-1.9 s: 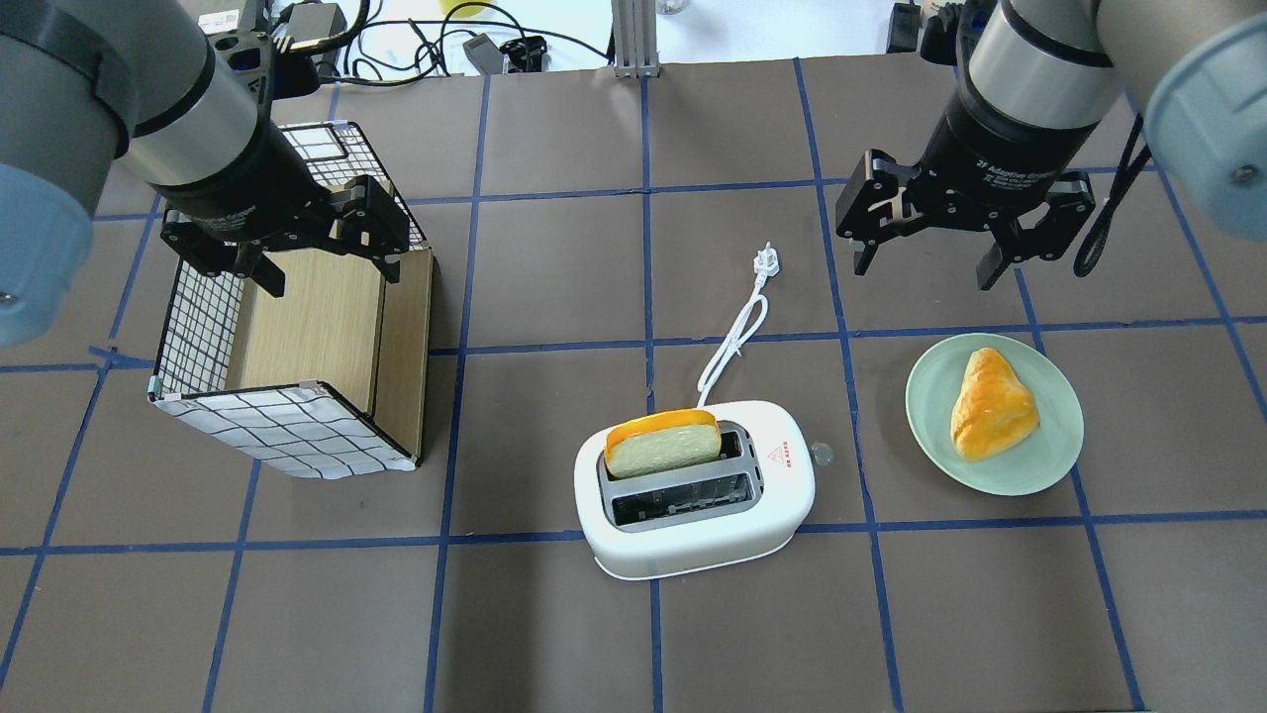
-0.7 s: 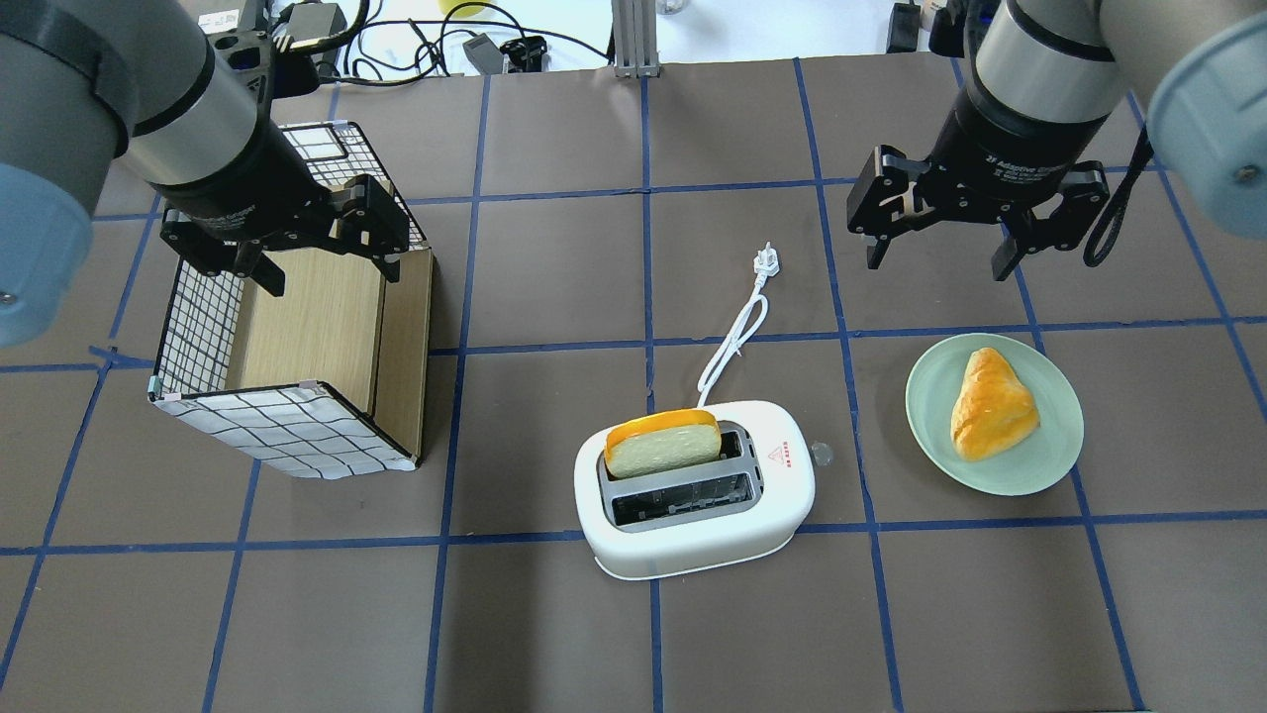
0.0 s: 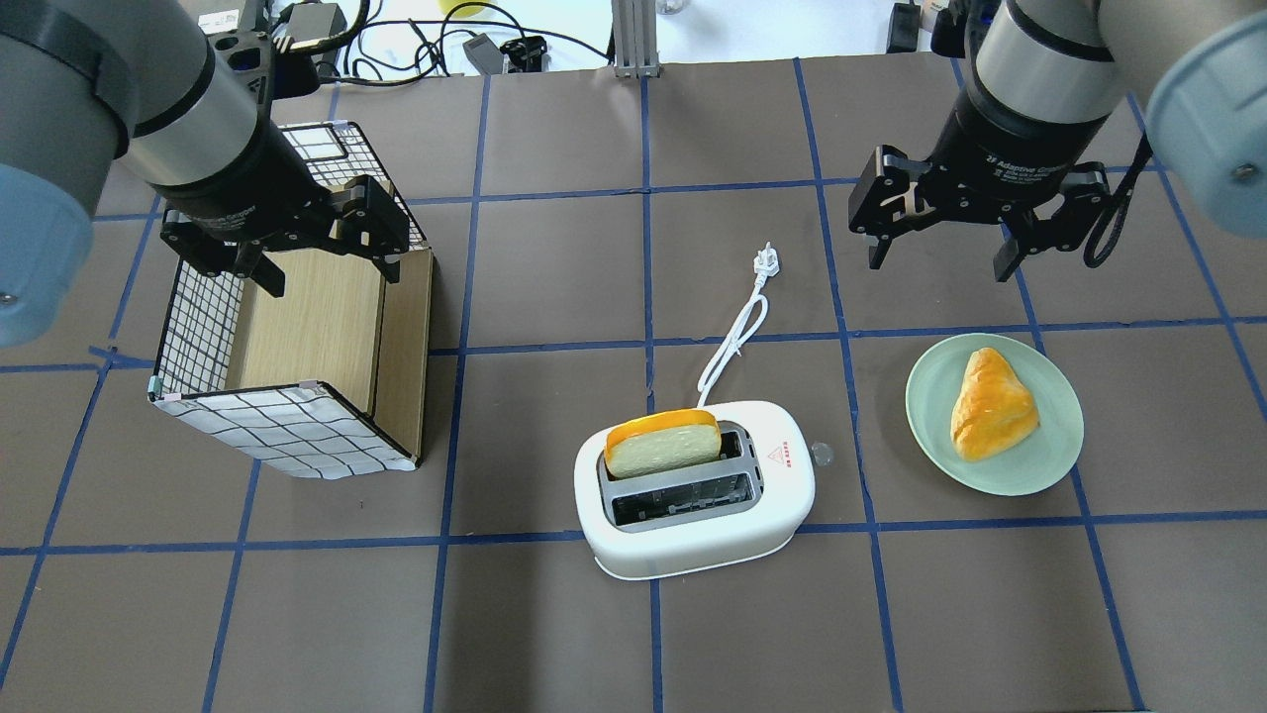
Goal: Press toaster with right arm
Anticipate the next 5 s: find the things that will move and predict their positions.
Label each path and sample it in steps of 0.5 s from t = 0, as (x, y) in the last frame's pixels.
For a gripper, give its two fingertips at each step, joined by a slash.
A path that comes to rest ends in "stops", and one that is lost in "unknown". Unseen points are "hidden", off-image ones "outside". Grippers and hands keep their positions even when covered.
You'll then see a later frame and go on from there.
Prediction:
right gripper: (875, 267)/(1000, 279) (877, 267)/(1003, 279) (881, 269)/(1006, 279) (903, 274)/(990, 282) (925, 279)/(974, 284) (918, 305)/(947, 310) (897, 341)/(916, 348) (876, 378)/(884, 385) (847, 418)/(853, 426) (833, 440)/(839, 448) (824, 442)/(830, 450)

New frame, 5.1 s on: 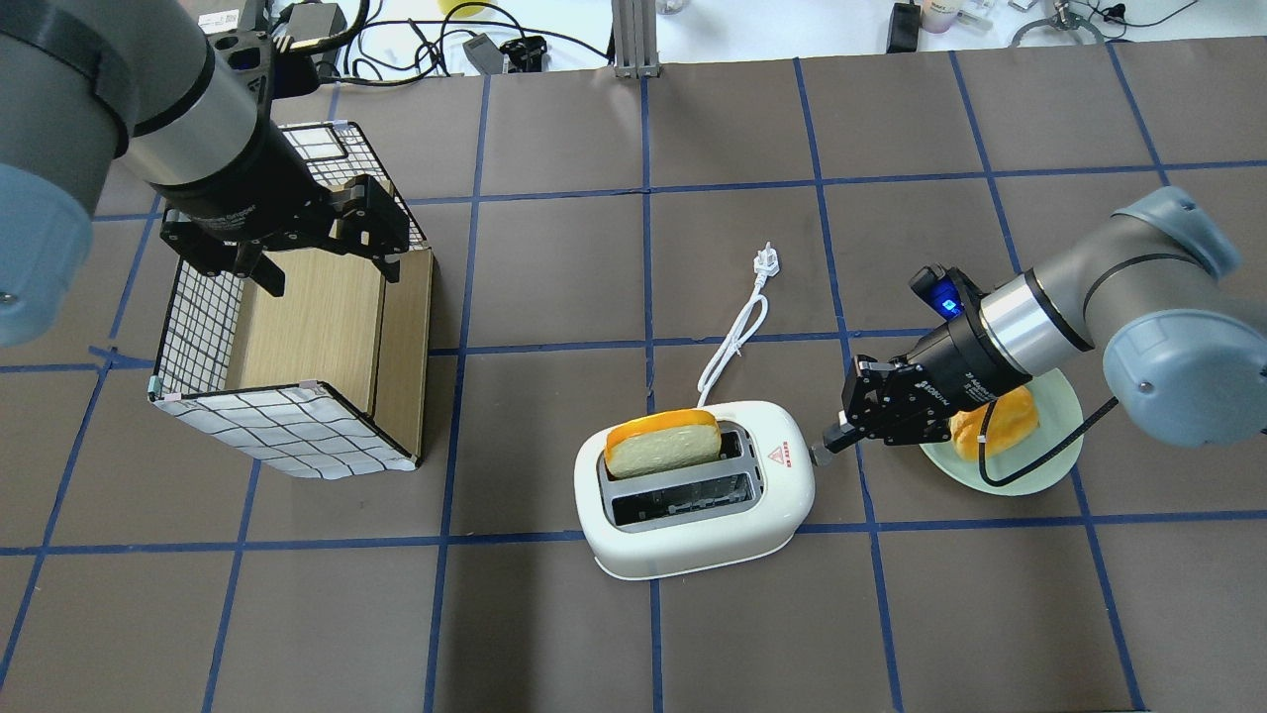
right gripper: (824, 442)/(830, 450) (821, 443)/(827, 451) (818, 445)/(824, 453) (816, 444)/(822, 452) (814, 447)/(820, 455) (818, 446)/(825, 454) (847, 401)/(867, 415) (902, 357)/(968, 381) (938, 307)/(1045, 333) (902, 265)/(1021, 284) (870, 260)/(993, 275)

